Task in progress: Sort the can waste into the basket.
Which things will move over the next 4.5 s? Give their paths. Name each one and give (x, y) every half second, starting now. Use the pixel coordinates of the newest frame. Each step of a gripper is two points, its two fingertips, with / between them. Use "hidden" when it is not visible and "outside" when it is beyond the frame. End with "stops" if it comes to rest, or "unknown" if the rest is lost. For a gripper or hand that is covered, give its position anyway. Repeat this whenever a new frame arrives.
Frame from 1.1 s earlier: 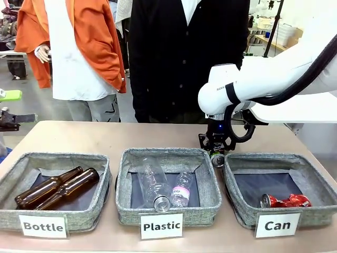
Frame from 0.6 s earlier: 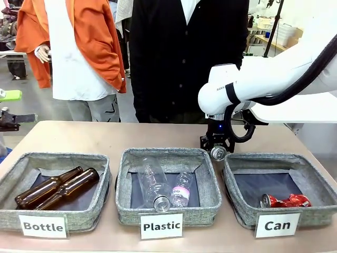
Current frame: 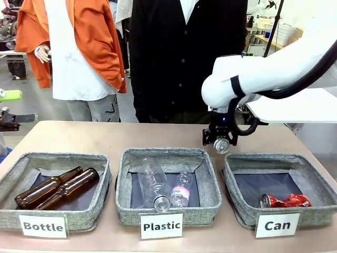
crushed black and green can: (221, 141) (267, 126) (302, 147) (301, 150) (288, 161) (267, 178) (268, 183) (269, 186) stops
robot's right gripper: (218, 151)/(218, 151) (259, 141)/(259, 141) (293, 163)/(293, 163) (289, 158)/(296, 171) (288, 153)/(298, 171) (286, 154)/(296, 172) (289, 147)/(304, 140) (286, 131)/(294, 101) (278, 128)/(285, 95) (281, 128)/(287, 97)

